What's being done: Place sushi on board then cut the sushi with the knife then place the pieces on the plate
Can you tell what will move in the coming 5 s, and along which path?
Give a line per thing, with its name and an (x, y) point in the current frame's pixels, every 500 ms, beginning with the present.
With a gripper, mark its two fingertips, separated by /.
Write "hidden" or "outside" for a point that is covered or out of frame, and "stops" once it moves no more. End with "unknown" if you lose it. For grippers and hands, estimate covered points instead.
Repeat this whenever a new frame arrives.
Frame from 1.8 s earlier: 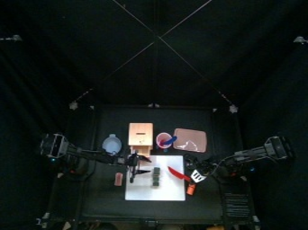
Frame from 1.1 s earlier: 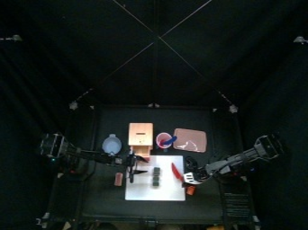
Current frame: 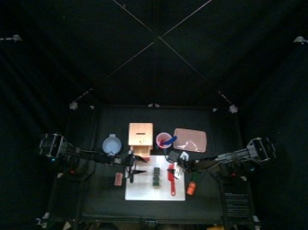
sushi roll piece: (157, 170) (157, 170) (157, 170) (157, 170) (157, 169) (157, 169) (158, 167) (164, 164) (178, 159) (184, 147) (183, 140)
robot's right gripper: (170, 170)/(174, 160) (162, 169)/(164, 158) (159, 171)/(160, 161) (158, 172)/(160, 162) (158, 172)/(160, 162) (159, 171)/(161, 161) (160, 171)/(161, 162) (163, 165)/(165, 159) (181, 166)/(184, 161) (185, 142)/(190, 140) (183, 138)/(189, 137)

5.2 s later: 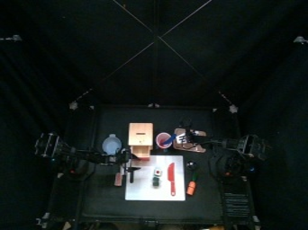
robot's right gripper: (182, 138)/(189, 136) (185, 139)/(193, 137) (179, 162)/(186, 156) (162, 170)/(169, 163) (162, 176)/(165, 166) (163, 176)/(164, 166) (160, 177)/(162, 167) (160, 178)/(162, 168) (160, 177)/(162, 167) (160, 176)/(162, 167) (162, 175)/(164, 166)

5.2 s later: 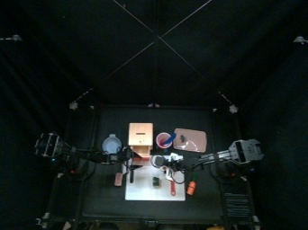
sushi piece with red centre: (164, 170) (179, 156) (191, 143) (190, 142) (189, 142) (188, 142) stops
robot's right gripper: (167, 173)/(169, 164) (186, 165)/(190, 157) (192, 144)/(199, 140) (190, 142)/(197, 140) (190, 141)/(199, 139) (188, 143)/(197, 140) (188, 140)/(197, 137) (188, 137)/(196, 134) (191, 142)/(199, 139) (188, 138)/(196, 135) (188, 138)/(196, 135)

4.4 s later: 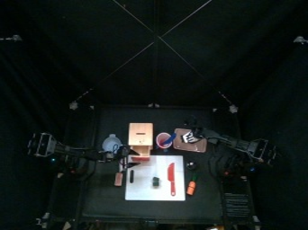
robot's left gripper: (138, 153)/(137, 164) (138, 153)/(137, 164) (138, 152)/(138, 163) (138, 152)/(138, 162) (140, 150)/(140, 161) (142, 151)/(142, 162) (142, 150)/(142, 161) (141, 148)/(142, 158) stops
robot's right gripper: (188, 140)/(197, 137) (188, 138)/(196, 135) (187, 139)/(195, 137) (186, 140)/(196, 138) (180, 158)/(187, 152) (163, 174)/(167, 164) (156, 180)/(160, 169) (156, 180)/(160, 169) (155, 184)/(157, 173) (155, 183)/(158, 172) (156, 181)/(158, 170)

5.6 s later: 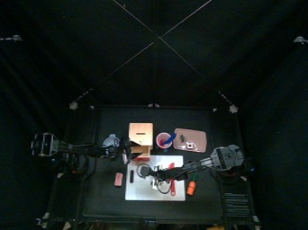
robot's right gripper: (155, 183)/(157, 172) (155, 182)/(158, 172) (158, 179)/(159, 173) (163, 169)/(165, 163) (184, 149)/(189, 146) (194, 141)/(200, 140) (195, 136)/(201, 136) (192, 135)/(200, 135) (180, 159)/(185, 154) (170, 174)/(175, 167) (164, 185)/(165, 175)

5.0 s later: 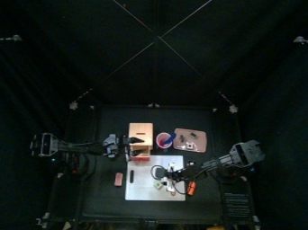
sushi piece with green centre: (158, 184) (158, 184) (158, 184) (158, 184) (158, 184) hidden hidden hidden hidden hidden (199, 144)
robot's left gripper: (142, 141)/(143, 151) (141, 138)/(144, 148) (141, 133)/(143, 143) (139, 132)/(142, 143) (139, 133)/(141, 143) (138, 134)/(140, 144) (138, 135)/(140, 145) (137, 135)/(140, 145) (137, 135)/(139, 145) stops
robot's right gripper: (165, 185)/(166, 175) (159, 185)/(159, 174) (162, 184)/(162, 174) (159, 185)/(159, 174) (162, 189)/(160, 177) (161, 191)/(158, 180) (162, 191)/(158, 180) (163, 188)/(161, 179) (180, 167)/(182, 159) (197, 151)/(201, 144) (199, 144)/(206, 138)

